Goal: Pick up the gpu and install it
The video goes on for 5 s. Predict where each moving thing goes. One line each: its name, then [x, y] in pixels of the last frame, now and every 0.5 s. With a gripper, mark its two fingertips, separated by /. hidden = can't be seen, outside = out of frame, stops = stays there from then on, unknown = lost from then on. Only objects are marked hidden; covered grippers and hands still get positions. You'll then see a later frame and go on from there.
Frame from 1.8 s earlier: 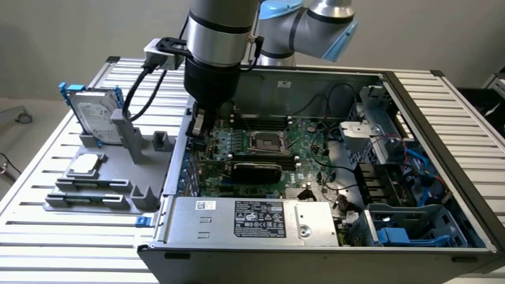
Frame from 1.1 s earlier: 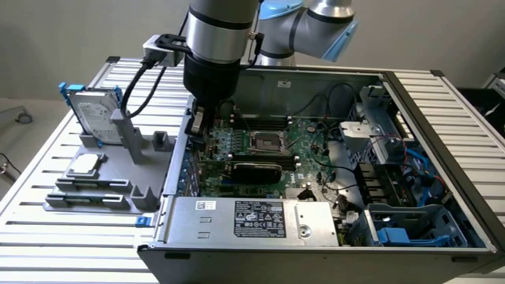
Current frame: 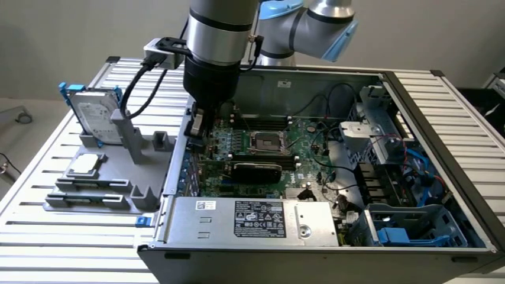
gripper: [200, 150]/[199, 150] [199, 151]/[199, 152] [199, 151]/[199, 152] [199, 151]/[199, 151] [199, 151]/[199, 152] [200, 152]/[199, 152] [200, 152]/[200, 152] [200, 152]/[200, 152] [199, 149]/[199, 150] [200, 145]/[200, 145] [208, 144]/[208, 144]

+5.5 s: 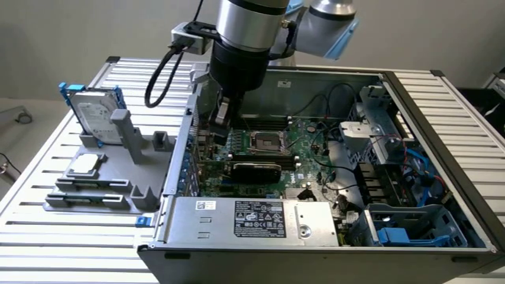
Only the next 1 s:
gripper: [219, 142]/[219, 142] [229, 138]/[229, 138] [235, 137]/[235, 137]

